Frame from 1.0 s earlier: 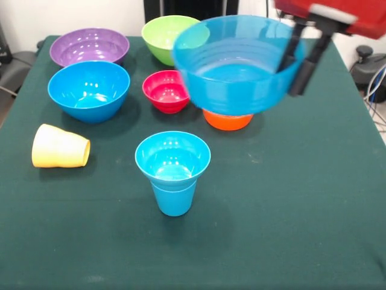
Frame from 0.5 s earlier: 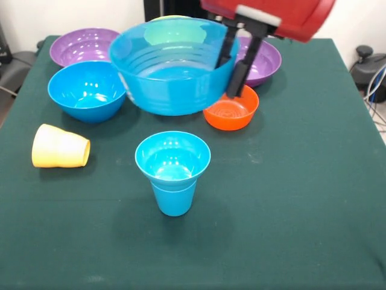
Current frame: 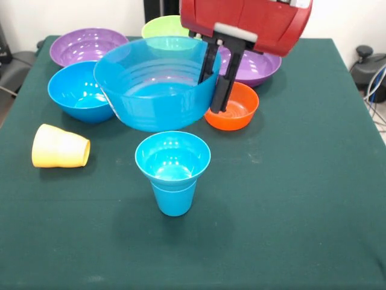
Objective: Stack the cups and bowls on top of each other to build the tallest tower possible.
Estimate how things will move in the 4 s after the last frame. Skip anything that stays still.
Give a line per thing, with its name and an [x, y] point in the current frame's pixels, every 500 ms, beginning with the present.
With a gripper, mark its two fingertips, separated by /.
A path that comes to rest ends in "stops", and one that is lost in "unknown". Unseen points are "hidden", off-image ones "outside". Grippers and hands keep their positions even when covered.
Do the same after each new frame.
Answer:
translucent blue bowl: [157, 83] [179, 99] [185, 110] [178, 115] [172, 117] [170, 118] [169, 122] [167, 130] [167, 130]
gripper: [214, 109]/[214, 109] [237, 123]/[237, 123] [242, 132]/[242, 132] [234, 139]/[234, 139] [227, 140]/[227, 140] [225, 141]/[225, 141] [225, 145]/[225, 145] [223, 153]/[223, 153] [219, 152]/[219, 152]

